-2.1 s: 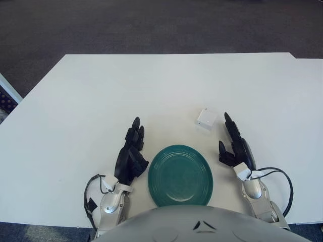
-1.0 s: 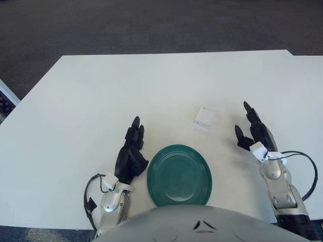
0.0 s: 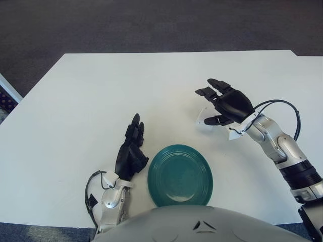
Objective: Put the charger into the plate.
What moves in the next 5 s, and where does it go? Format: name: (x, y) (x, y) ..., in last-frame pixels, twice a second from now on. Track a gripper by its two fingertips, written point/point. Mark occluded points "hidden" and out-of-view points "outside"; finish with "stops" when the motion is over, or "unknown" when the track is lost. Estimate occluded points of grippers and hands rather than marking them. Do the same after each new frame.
right gripper: (204, 122)/(195, 92) (204, 135)/(184, 106) (206, 139)/(183, 111) (207, 139)/(184, 112) (207, 136)/(186, 111) (207, 133)/(188, 110) (208, 131)/(190, 108) (208, 132)/(190, 108) (209, 133)/(190, 110) (209, 135)/(189, 112) (210, 136)/(191, 115)

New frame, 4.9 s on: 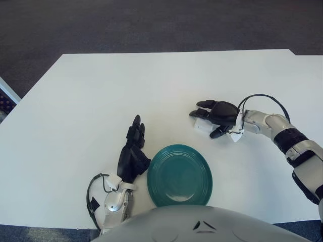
white charger: (204, 124) (206, 125) (209, 127) (210, 128) (209, 126) (206, 111) (203, 103) (195, 113) (186, 132) (178, 154) (177, 165)
left gripper: (133, 146)/(138, 115) (134, 146)/(139, 115) (132, 147)/(137, 115) (129, 146)/(135, 115) (126, 145)/(134, 115) (126, 143)/(134, 114) (126, 143)/(134, 113) (127, 142)/(135, 113) (125, 142)/(133, 113) (126, 143)/(133, 114) (130, 145)/(136, 115)
right gripper: (210, 137)/(190, 114) (212, 137)/(194, 118) (215, 139)/(198, 122) (217, 140)/(199, 124) (215, 139)/(198, 122) (211, 125)/(195, 107) (207, 118)/(192, 98) (201, 129)/(183, 106) (194, 149)/(173, 125) (188, 172)/(164, 147) (188, 182)/(162, 158)

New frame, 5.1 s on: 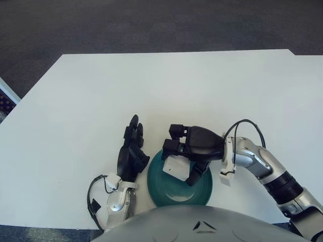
left gripper: (131, 146)/(136, 115) (132, 146)/(137, 115) (129, 144)/(137, 114) (128, 144)/(138, 114) (126, 143)/(138, 113) (125, 142)/(137, 112) (125, 140)/(138, 111) (125, 140)/(137, 111) (126, 139)/(136, 111) (129, 139)/(138, 111) (132, 139)/(140, 111)
right gripper: (188, 184)/(163, 159) (190, 184)/(165, 161) (189, 186)/(163, 163) (191, 185)/(167, 163) (189, 182)/(166, 160) (186, 179)/(165, 156) (183, 176)/(164, 152) (185, 180)/(162, 153) (195, 186)/(158, 152) (199, 185)/(158, 152) (203, 181)/(159, 150)

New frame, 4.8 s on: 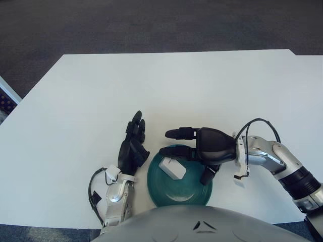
left gripper: (132, 139)/(140, 111) (131, 139)/(140, 111) (134, 139)/(142, 111) (135, 137)/(140, 110) (131, 138)/(138, 110) (131, 140)/(138, 112) (128, 149)/(136, 118) (126, 152)/(134, 120) (124, 151)/(131, 120) (124, 150)/(130, 119) (127, 150)/(132, 119)
right gripper: (202, 183)/(159, 152) (204, 179)/(160, 148) (206, 165)/(163, 129) (213, 145)/(181, 109) (213, 131)/(199, 104) (219, 126)/(210, 105) (214, 130)/(206, 109) (212, 133)/(204, 110) (213, 132)/(206, 108) (219, 127)/(214, 104) (221, 125)/(218, 103)

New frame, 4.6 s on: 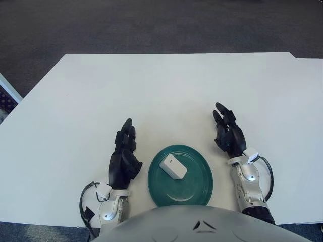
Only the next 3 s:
left gripper: (124, 150)/(130, 118) (128, 150)/(133, 119) (131, 150)/(136, 119) (134, 151)/(139, 119) (136, 145)/(140, 115) (138, 140)/(142, 112) (140, 134)/(144, 108)
right gripper: (220, 126)/(216, 103) (222, 125)/(218, 103) (224, 124)/(220, 103) (227, 124)/(222, 103) (226, 125)/(222, 105) (226, 127)/(223, 106) (226, 129)/(223, 107)

